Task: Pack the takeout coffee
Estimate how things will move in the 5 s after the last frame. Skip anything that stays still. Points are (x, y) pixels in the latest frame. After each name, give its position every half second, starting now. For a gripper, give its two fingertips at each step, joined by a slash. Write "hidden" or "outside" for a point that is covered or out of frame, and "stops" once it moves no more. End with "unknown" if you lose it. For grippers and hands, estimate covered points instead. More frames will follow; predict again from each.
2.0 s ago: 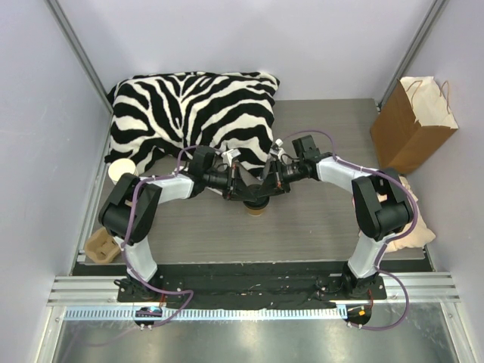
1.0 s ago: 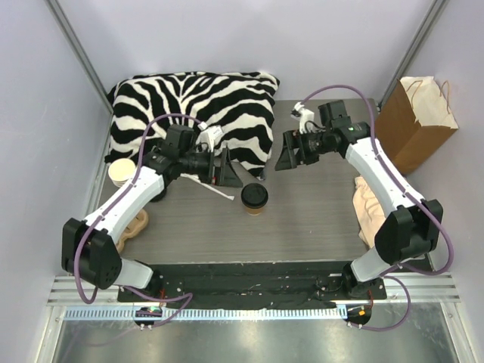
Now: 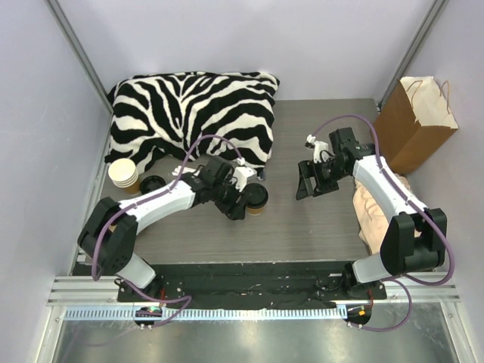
coffee cup with black lid: (255, 199) (264, 185) (278, 170) (285, 163) (285, 161) (283, 155) stops
robot's left gripper: (235, 206)/(244, 217) (253, 199)/(262, 205) (272, 181)/(279, 185) (273, 179)/(284, 185) (236, 174)/(252, 182) (183, 185)/(201, 190) (122, 204)/(142, 211) (109, 240)/(117, 242) (116, 248)/(122, 249) stops
robot's right gripper: (298, 198)/(313, 195) (297, 195)/(313, 195) (300, 189)/(315, 191) (298, 187)/(312, 191) (287, 182)/(300, 186) (282, 167)/(294, 173) (282, 169)/(295, 172) (286, 178)/(299, 176) (295, 191)/(308, 187) stops

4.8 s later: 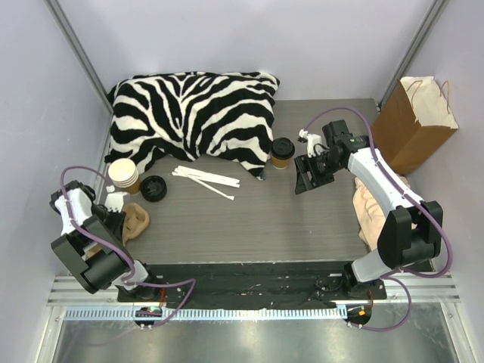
brown pulp cup carrier: (116, 232) (116, 232) (116, 232) (117, 232) (116, 231) (117, 231) (123, 231) (138, 231) (157, 222) (165, 218) (166, 218)
brown pulp cup carrier: (116, 234) (116, 234) (116, 234) (118, 234) (117, 233) (119, 233) (125, 233) (140, 234) (158, 224) (166, 220) (166, 220)
robot's left gripper: (117, 247)/(122, 247) (119, 245)/(125, 245) (120, 245)/(125, 245) (120, 244)/(122, 244) (116, 239)/(118, 239) (114, 236)/(116, 237) (118, 236)/(120, 236) (132, 238)/(133, 239) (154, 229)/(155, 230) (160, 225)/(161, 226) (160, 225)/(161, 226)
robot's right gripper: (297, 192)/(310, 188) (297, 192)/(310, 188) (297, 193)/(309, 188) (297, 193)/(309, 188) (295, 193)/(308, 189) (291, 193)/(302, 189) (248, 179)/(257, 171) (214, 183)/(224, 177) (200, 193)/(211, 188) (197, 200)/(209, 199) (192, 200)/(200, 201)

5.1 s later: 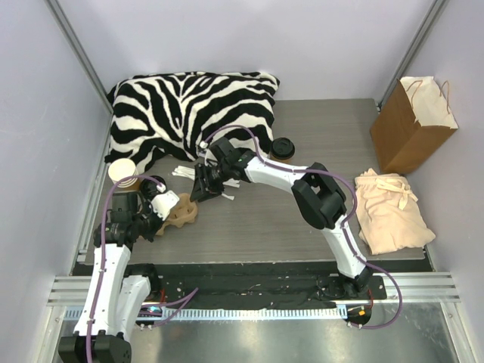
brown pulp cup carrier: (166, 218) (164, 217) (162, 216) (155, 214) (165, 205) (208, 218) (232, 235) (222, 232) stops
robot's left gripper: (161, 225)/(161, 226) (161, 225)/(162, 226) (154, 222)/(164, 232) (144, 203)/(162, 218) (140, 182)/(159, 194) (167, 187)/(182, 201) (181, 202)/(195, 213) (174, 200)/(190, 206) (182, 196)/(197, 205) (183, 190)/(199, 200) (183, 190)/(198, 199)
robot's right gripper: (191, 201)/(199, 201) (190, 201)/(194, 201) (186, 201)/(186, 201) (180, 199)/(180, 199) (181, 183)/(181, 183) (243, 193)/(243, 193) (240, 202)/(240, 202) (224, 193)/(227, 184) (348, 110)/(369, 105) (417, 105)/(455, 100) (402, 126)/(427, 123)

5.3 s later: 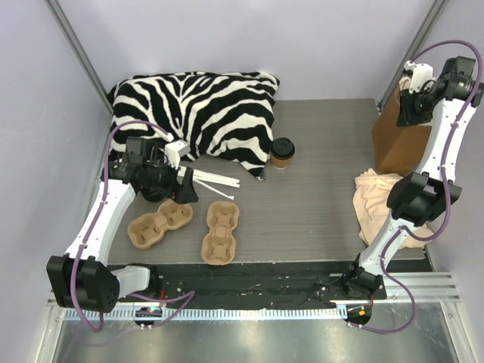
brown paper bag: (410, 129) (393, 130) (334, 197) (321, 210) (322, 215) (318, 208) (310, 211) (307, 215) stops
robot's right gripper: (399, 124)/(404, 123) (410, 111)/(410, 111) (348, 144)/(348, 144) (313, 169)/(325, 161) (317, 186)/(317, 186) (312, 180)/(312, 180) (291, 199)/(306, 188) (306, 183)/(322, 158) (288, 158)/(295, 134) (284, 165)/(285, 141) (288, 171)/(287, 163)

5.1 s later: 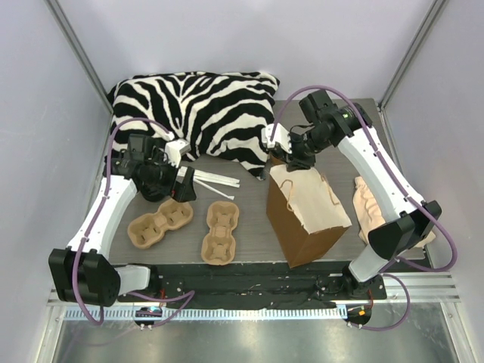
brown pulp cup carrier: (220, 233) (220, 233) (220, 233) (220, 233) (219, 229) (215, 204) (211, 171) (211, 116) (261, 147) (270, 171) (268, 189)
brown paper bag: (306, 216) (291, 208) (278, 207) (272, 212) (272, 212) (273, 211) (273, 211) (272, 210) (272, 210) (269, 211) (266, 211)
robot's left gripper: (178, 186)/(196, 197) (190, 186)/(204, 202) (214, 194)/(221, 211) (220, 198)/(224, 213) (222, 202)/(223, 210) (219, 200)/(219, 200) (194, 139)/(194, 140) (176, 86)/(177, 87) (248, 116)/(249, 116) (248, 146)/(248, 147) (260, 165)/(260, 165)
robot's right gripper: (287, 170)/(287, 165) (286, 158)/(286, 158) (287, 172)/(287, 172) (287, 174)/(287, 174) (286, 174)/(286, 174) (285, 174)/(285, 174) (284, 172)/(284, 172) (284, 173)/(284, 173) (283, 172)/(283, 172) (283, 174)/(283, 174) (276, 172)/(276, 172)

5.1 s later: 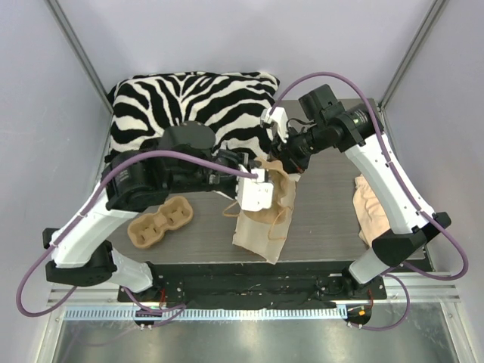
brown pulp cup carrier: (268, 191) (261, 208) (257, 220) (254, 227) (252, 233) (253, 238) (251, 241) (249, 242) (247, 241) stops
brown paper bag: (266, 211) (260, 216) (255, 223) (251, 226) (249, 227) (256, 231) (255, 233) (251, 234) (247, 232) stops
robot's left gripper: (261, 167)/(261, 167) (261, 196)/(261, 196) (260, 211)/(260, 212) (257, 208)/(257, 208) (255, 206)/(255, 207) (260, 212)/(259, 212) (253, 213)/(253, 213) (251, 214)/(251, 215) (253, 204)/(253, 216) (253, 199)/(253, 217) (234, 179)/(237, 206)
robot's right gripper: (276, 172)/(276, 172) (271, 178)/(271, 178) (266, 185)/(266, 185) (263, 190)/(263, 190) (258, 192)/(258, 192) (250, 188)/(250, 188) (252, 192)/(252, 192) (253, 191)/(253, 191) (252, 192)/(252, 192) (251, 191)/(251, 191) (257, 188)/(257, 188)

